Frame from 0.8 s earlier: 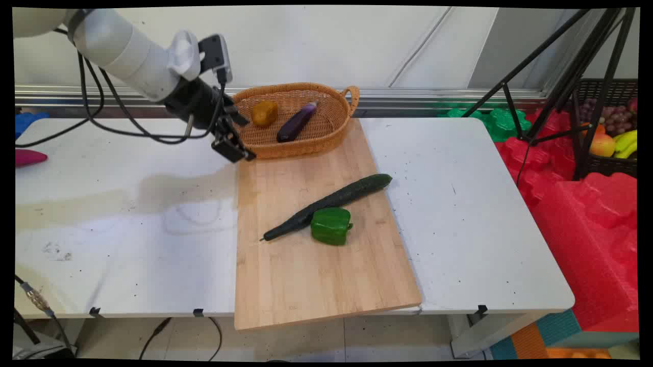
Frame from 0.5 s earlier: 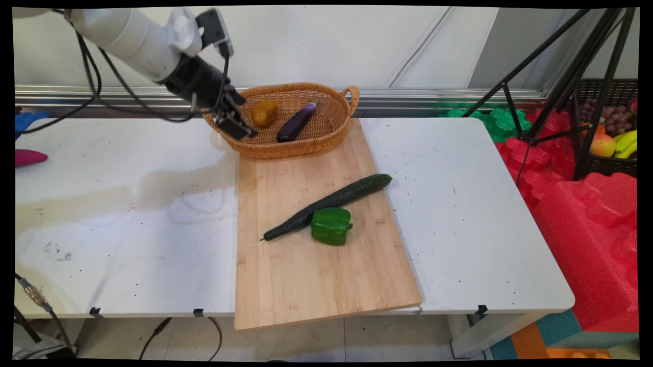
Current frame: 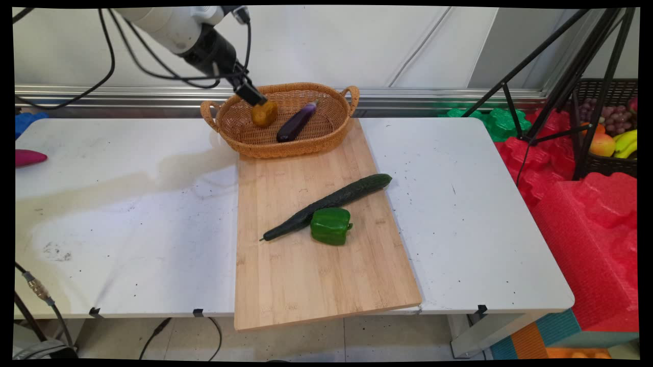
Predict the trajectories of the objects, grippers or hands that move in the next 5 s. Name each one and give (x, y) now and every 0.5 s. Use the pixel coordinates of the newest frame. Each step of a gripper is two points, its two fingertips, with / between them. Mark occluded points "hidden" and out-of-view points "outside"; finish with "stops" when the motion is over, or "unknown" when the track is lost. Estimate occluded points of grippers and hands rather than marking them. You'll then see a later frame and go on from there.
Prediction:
brown potato: (264, 113) (264, 113) (264, 113) (264, 113) (266, 114) (267, 107) (266, 83) (267, 81) (268, 101) (271, 126) (279, 147)
black robot gripper: (263, 103)/(251, 85) (261, 91)/(255, 81) (267, 104)/(261, 94) (275, 116)/(266, 103) (276, 121)/(268, 107) (276, 112)/(269, 100) (274, 91)/(267, 78) (273, 93)/(264, 76) (270, 116)/(261, 95) (269, 142)/(263, 119) (276, 161)/(273, 139)

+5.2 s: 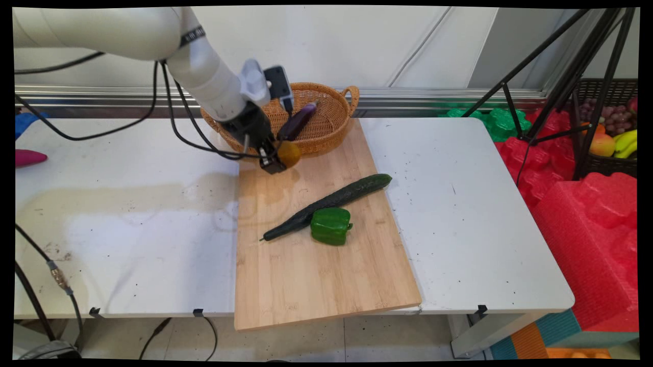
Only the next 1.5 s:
brown potato: (284, 155) (287, 166) (289, 176) (292, 185)
black robot gripper: (280, 169)/(278, 148) (283, 180)/(281, 158) (287, 190)/(284, 168) (290, 199)/(287, 176)

